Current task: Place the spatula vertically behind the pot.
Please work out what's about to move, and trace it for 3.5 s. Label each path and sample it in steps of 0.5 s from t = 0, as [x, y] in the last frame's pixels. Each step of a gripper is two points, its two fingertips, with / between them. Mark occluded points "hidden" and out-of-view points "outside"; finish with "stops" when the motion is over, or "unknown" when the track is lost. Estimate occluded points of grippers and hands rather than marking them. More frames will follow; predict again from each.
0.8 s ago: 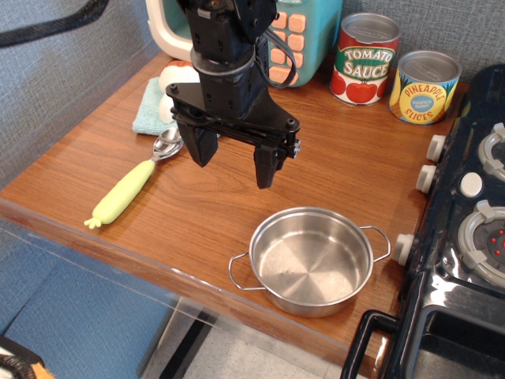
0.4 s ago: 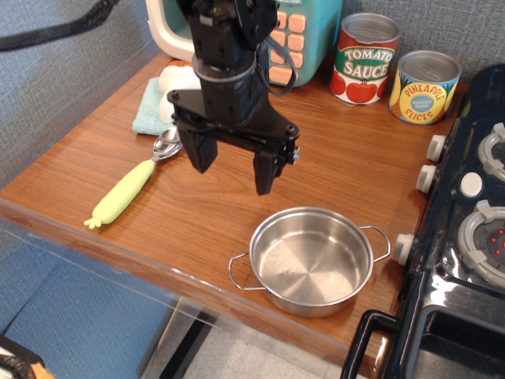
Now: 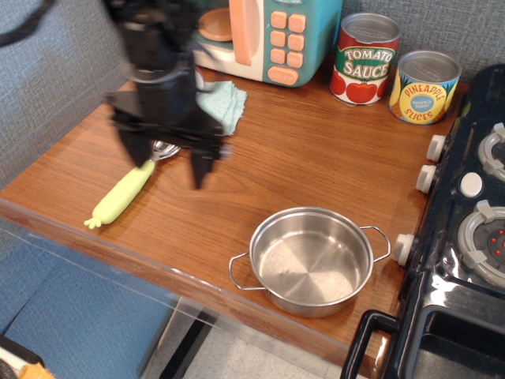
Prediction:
metal spoon with green handle: [136, 178] [136, 178] [135, 178] [131, 179] [166, 142] [273, 138] [329, 149] [345, 155]
black robot gripper: [140, 165]/[198, 187] [96, 194]/[151, 213] [77, 210]/[122, 225] [91, 209]/[120, 221] [131, 166]/[159, 178] [240, 163]/[268, 172] [290, 174]/[324, 185] [298, 162]/[350, 176]

